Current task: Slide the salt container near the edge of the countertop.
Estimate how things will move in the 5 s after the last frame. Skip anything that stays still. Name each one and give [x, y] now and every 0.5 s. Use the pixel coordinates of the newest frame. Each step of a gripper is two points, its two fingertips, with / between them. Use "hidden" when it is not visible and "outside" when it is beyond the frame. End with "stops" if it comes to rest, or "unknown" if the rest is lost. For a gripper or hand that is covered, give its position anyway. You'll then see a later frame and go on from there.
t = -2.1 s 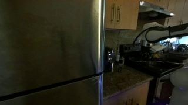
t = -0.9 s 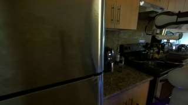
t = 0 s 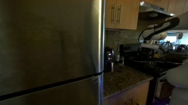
gripper: [148, 59]/[139, 57] [139, 57]/[133, 54] [137, 58]/[131, 55] [127, 58]/[124, 54] [127, 58]/[124, 54] [124, 55]/[124, 51] [123, 55]/[123, 51] [122, 56]/[122, 53] [123, 55]/[123, 52] [123, 56]/[123, 53] [124, 57]/[124, 54]

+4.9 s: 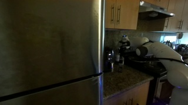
salt container with white label: [121, 61] [121, 61] [121, 61] [121, 61] [121, 61] [121, 61] [122, 61] [123, 62] [125, 62] [126, 63] [126, 64]
gripper: [123, 56]/[123, 54] [124, 57]/[124, 54] [124, 57]/[122, 54] [124, 58]/[122, 55] [123, 58]/[122, 55] [122, 58]/[121, 55] [123, 60]/[123, 57] [124, 60]/[124, 58] [126, 60]/[125, 58] [128, 60]/[125, 59] [129, 61]/[125, 60]

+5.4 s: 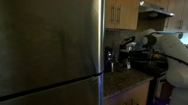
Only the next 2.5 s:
gripper: [129, 62]/[125, 61] [129, 62]/[125, 61] [129, 64]/[124, 62] [130, 65]/[125, 63] [132, 64]/[125, 62] [135, 57]/[128, 55]

